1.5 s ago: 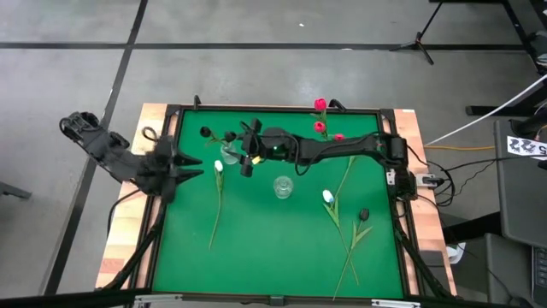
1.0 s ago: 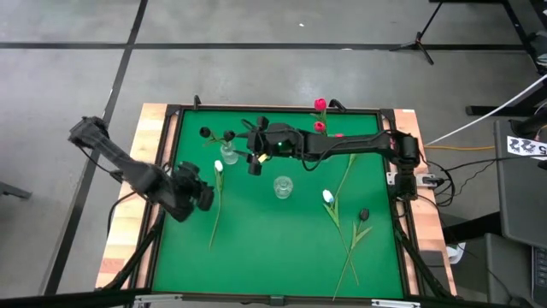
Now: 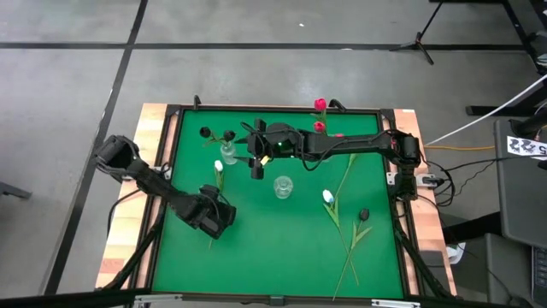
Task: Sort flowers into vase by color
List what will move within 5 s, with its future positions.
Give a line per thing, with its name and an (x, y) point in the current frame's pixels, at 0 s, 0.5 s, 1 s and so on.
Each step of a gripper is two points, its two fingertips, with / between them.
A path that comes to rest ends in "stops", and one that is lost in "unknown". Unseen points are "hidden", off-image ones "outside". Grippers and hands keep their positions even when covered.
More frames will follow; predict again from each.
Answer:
white tulip: (217, 200) (226, 192) (235, 185) (244, 165) (237, 153) (236, 148) (239, 147) (240, 148) (240, 150) (260, 145) (276, 154)
robot's left gripper: (217, 205)/(224, 207) (222, 209)/(222, 209) (236, 194)/(236, 194) (244, 179)/(244, 179) (240, 164)/(240, 164) (243, 161)/(243, 161) (246, 156)/(246, 156) (248, 157)/(248, 157) (248, 157)/(248, 157) (242, 167)/(243, 178) (229, 171)/(228, 184)
robot's right gripper: (234, 157)/(236, 143) (235, 156)/(237, 141) (251, 148)/(252, 131) (267, 180)/(269, 161) (261, 182)/(266, 164) (243, 167)/(247, 149) (239, 166)/(243, 148) (237, 155)/(242, 139) (239, 151)/(239, 150) (254, 137)/(254, 136) (274, 173)/(274, 172)

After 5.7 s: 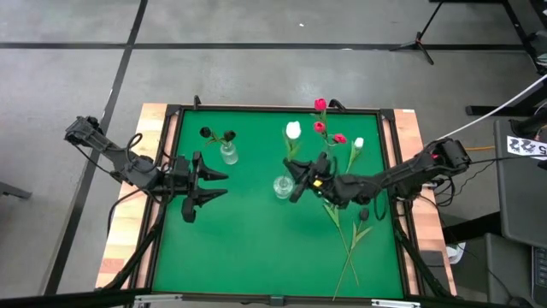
white tulip: (289, 153) (289, 155) (287, 158) (288, 159) (291, 159) (285, 163) (263, 163) stops
robot's right gripper: (284, 161)/(284, 161) (282, 165)/(282, 165) (282, 163)/(282, 163) (283, 166)/(284, 165) (286, 167)/(288, 164) (280, 172)/(284, 166) (280, 179)/(286, 168) (308, 198)/(312, 189) (336, 176)/(345, 173) (343, 167)/(353, 166) (341, 171)/(350, 171)

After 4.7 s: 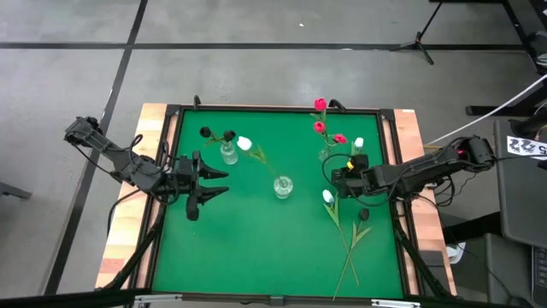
white tulip: (347, 172) (347, 172) (344, 167) (350, 154) (369, 123) (367, 112) (343, 139) (329, 151) (316, 163) (303, 169) (292, 166)
robot's right gripper: (341, 169)/(350, 169) (341, 173)/(349, 173) (341, 170)/(341, 170) (350, 156)/(350, 156) (371, 126)/(371, 126) (369, 115)/(369, 115) (341, 157)/(341, 157) (302, 185)/(302, 185) (308, 172)/(308, 172) (290, 166)/(290, 166) (278, 164)/(278, 164)

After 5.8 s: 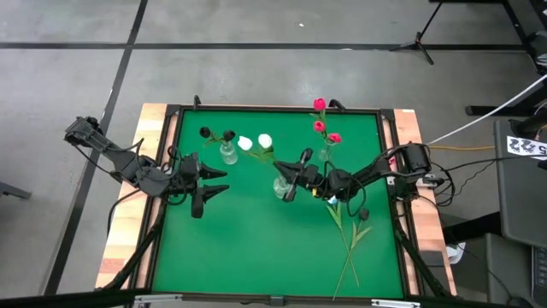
robot's right gripper: (273, 163)/(273, 163) (276, 165)/(276, 165) (273, 170)/(275, 167) (272, 174)/(275, 166) (275, 196)/(273, 185) (311, 257)/(307, 252) (340, 234)/(343, 229) (344, 224)/(348, 220) (334, 226)/(338, 220) (341, 230)/(349, 219) (336, 230)/(345, 221)

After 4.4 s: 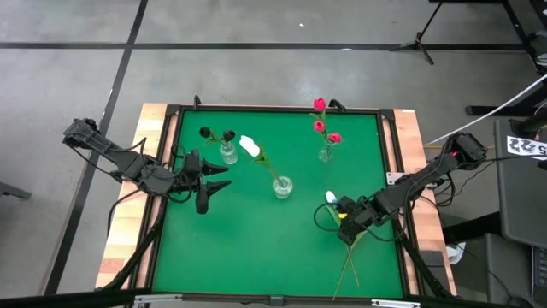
white tulip: (343, 234) (343, 234) (343, 232) (341, 226) (332, 205) (328, 188) (328, 183) (310, 185) (299, 177) (297, 171) (295, 171)
black tulip: (352, 250) (352, 250) (352, 250) (348, 249) (335, 234) (329, 220) stops
robot's right gripper: (341, 231)/(349, 220) (336, 230)/(345, 220) (341, 226)/(346, 222) (342, 223)/(343, 222) (324, 200)/(324, 200) (321, 180)/(321, 180) (325, 175)/(325, 175) (308, 183)/(308, 183) (290, 169)/(290, 169) (299, 168)/(299, 168) (295, 171)/(295, 171)

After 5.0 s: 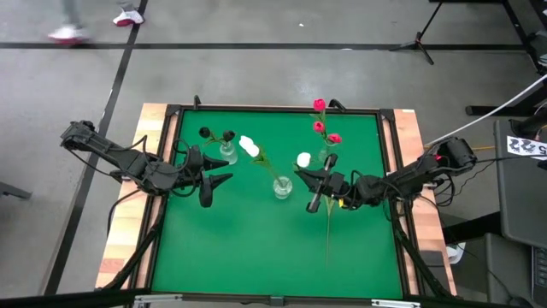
white tulip: (295, 171) (289, 173) (291, 181) (295, 184) (301, 185) stops
black tulip: (329, 218) (329, 218) (329, 218) (329, 218) (329, 218) (329, 218) (329, 218) (329, 218) (329, 217) (330, 213) (324, 208)
robot's right gripper: (295, 171)/(295, 171) (290, 173)/(290, 172) (288, 179)/(290, 174) (287, 183)/(291, 171) (302, 188)/(305, 176) (322, 205)/(324, 196) (334, 210)/(340, 205) (329, 218)/(336, 213) (327, 218)/(334, 214) (331, 215)/(332, 215) (323, 206)/(323, 206)

